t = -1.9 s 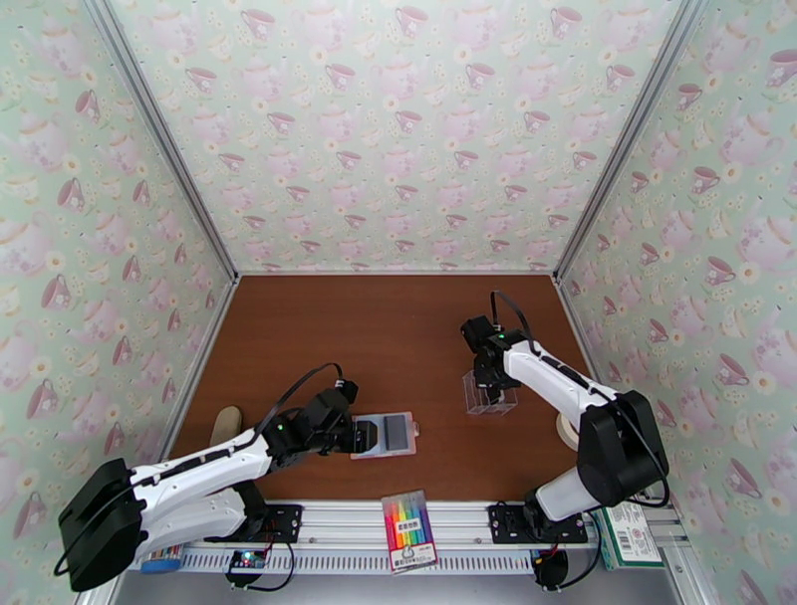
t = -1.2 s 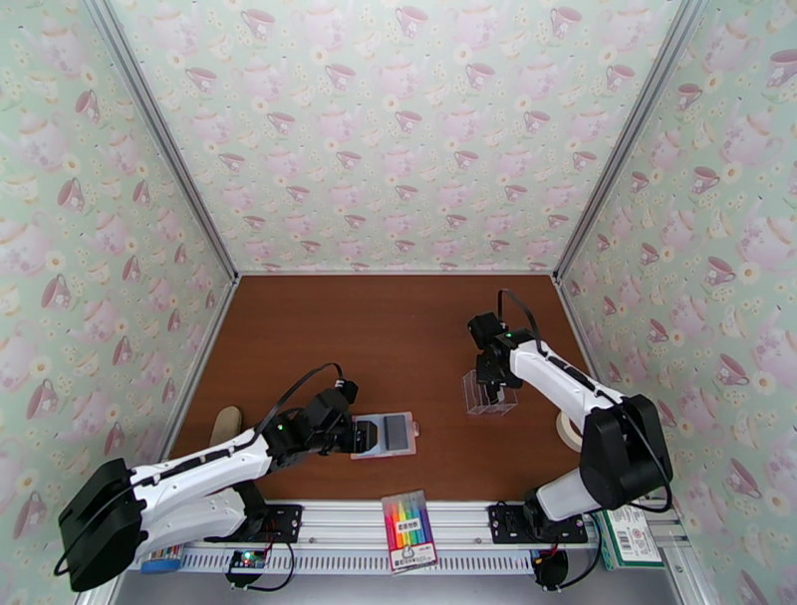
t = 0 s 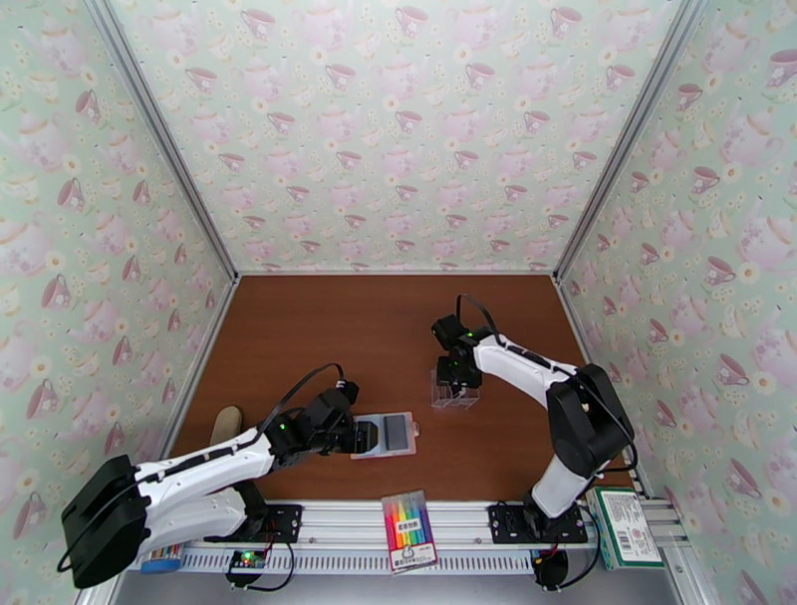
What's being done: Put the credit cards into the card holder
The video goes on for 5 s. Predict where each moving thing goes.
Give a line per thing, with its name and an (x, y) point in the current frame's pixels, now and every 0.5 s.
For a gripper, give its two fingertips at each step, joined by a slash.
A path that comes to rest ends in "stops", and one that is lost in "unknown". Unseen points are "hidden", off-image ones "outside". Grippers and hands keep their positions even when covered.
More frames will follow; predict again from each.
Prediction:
clear plastic card stand: (456, 387) (453, 386) (453, 386) (453, 386) (456, 386) (463, 387) (467, 387) stops
black credit card: (457, 387) (455, 386) (455, 386) (455, 386) (458, 386) (464, 387) (468, 387) stops
right gripper: (451, 388)/(461, 388) (450, 387)/(460, 387) (451, 387)/(461, 387) (451, 388)/(461, 388) (454, 389)/(463, 389) (460, 390)/(468, 390) (465, 390)/(472, 390) stops

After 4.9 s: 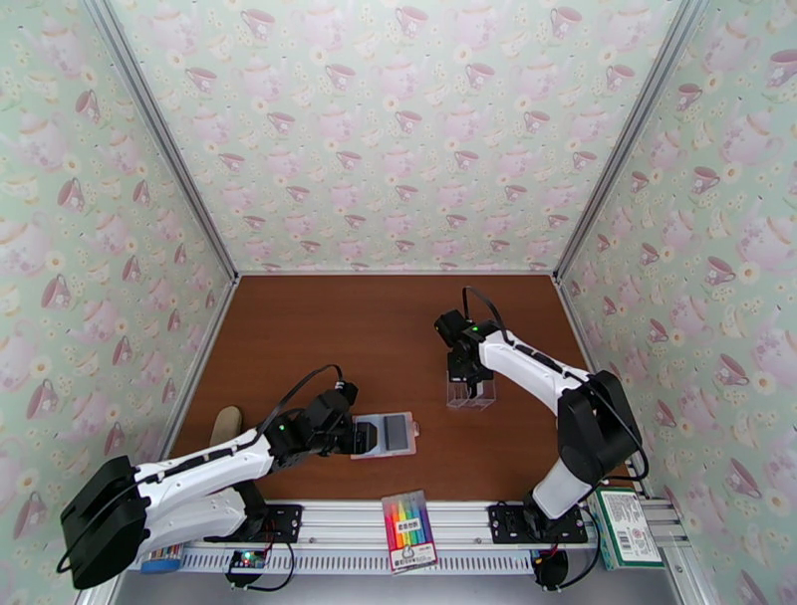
black credit card: (472, 387) (467, 386) (464, 385) (463, 379) (458, 365) (441, 358) (428, 363) stops
left gripper: (375, 433)/(375, 438) (375, 433)/(375, 438) (375, 433)/(375, 438) (375, 433)/(375, 438) (393, 420)/(372, 412) (411, 391)/(380, 385) (420, 382)/(392, 379) (423, 379)/(396, 378) (424, 379)/(398, 379) (424, 383)/(399, 381) (425, 388)/(399, 384)
right gripper: (470, 390)/(474, 390) (465, 389)/(469, 389) (462, 387)/(466, 387) (462, 380)/(466, 380) (458, 366)/(462, 367) (444, 358)/(447, 361) (433, 361)/(434, 364) (430, 362)/(431, 365) stops

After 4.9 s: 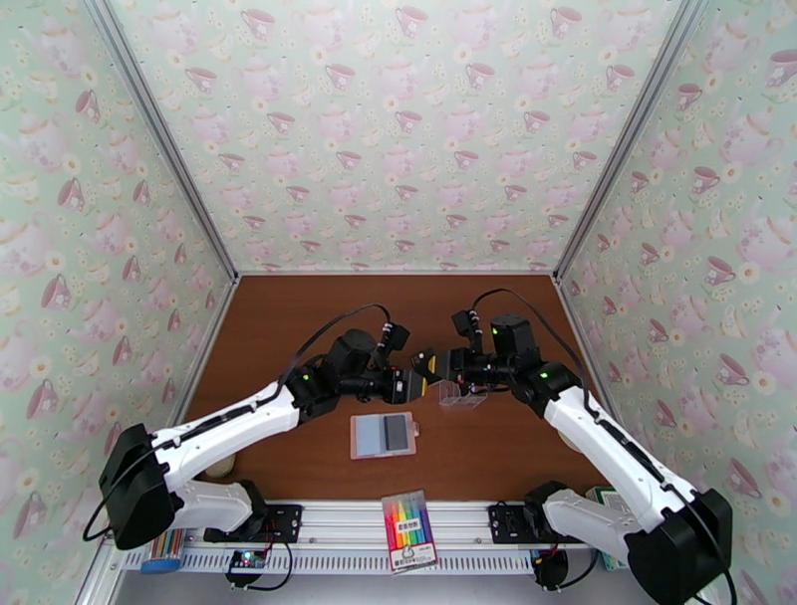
black credit card: (427, 366) (426, 381) (424, 397) (424, 408) stops
left gripper: (426, 387)/(400, 383) (420, 391)/(398, 390) (414, 395)/(395, 396) (410, 399)/(395, 402) (411, 402)/(398, 407) (412, 405)/(402, 411) stops
right gripper: (428, 365)/(431, 367) (424, 378)/(427, 380) (419, 390)/(423, 394) (416, 400)/(420, 404) stops

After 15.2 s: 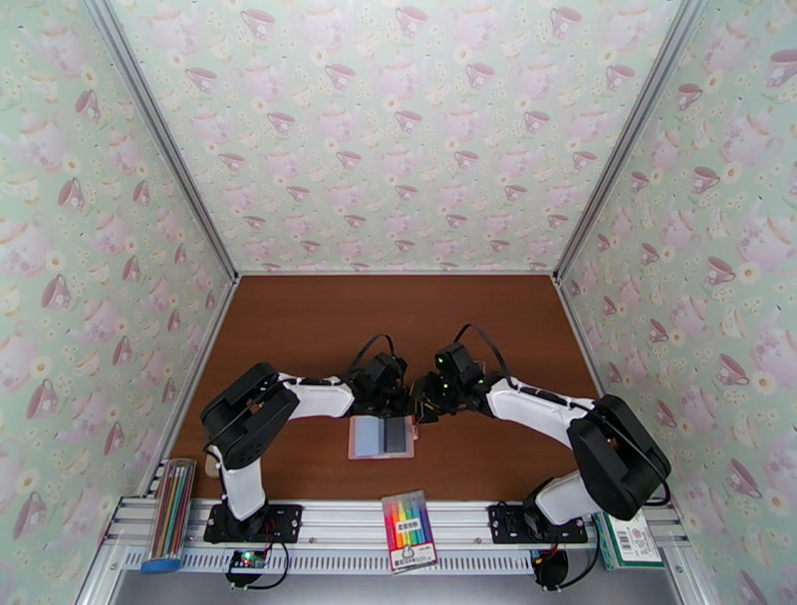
black credit card: (421, 402) (421, 405) (425, 395) (427, 376) (416, 390) (399, 399) (393, 387) (386, 376) (383, 362) (381, 345) (380, 335)
left gripper: (410, 408)/(403, 413) (410, 408)/(403, 413) (408, 398)/(398, 403) (401, 381)/(386, 386) (390, 392)/(375, 398) (386, 390)/(370, 405) (383, 385)/(373, 395) (381, 380)/(376, 386) (379, 371)/(377, 374) (377, 356)/(376, 359) (376, 347)/(375, 350)
right gripper: (418, 400)/(423, 402) (418, 402)/(423, 405) (424, 394)/(427, 396) (428, 376)/(430, 378) (418, 387)/(419, 392) (406, 396)/(408, 407) (409, 389)/(406, 414) (411, 381)/(404, 421) (405, 370)/(399, 406) (392, 355)/(391, 372) (384, 346)/(386, 352)

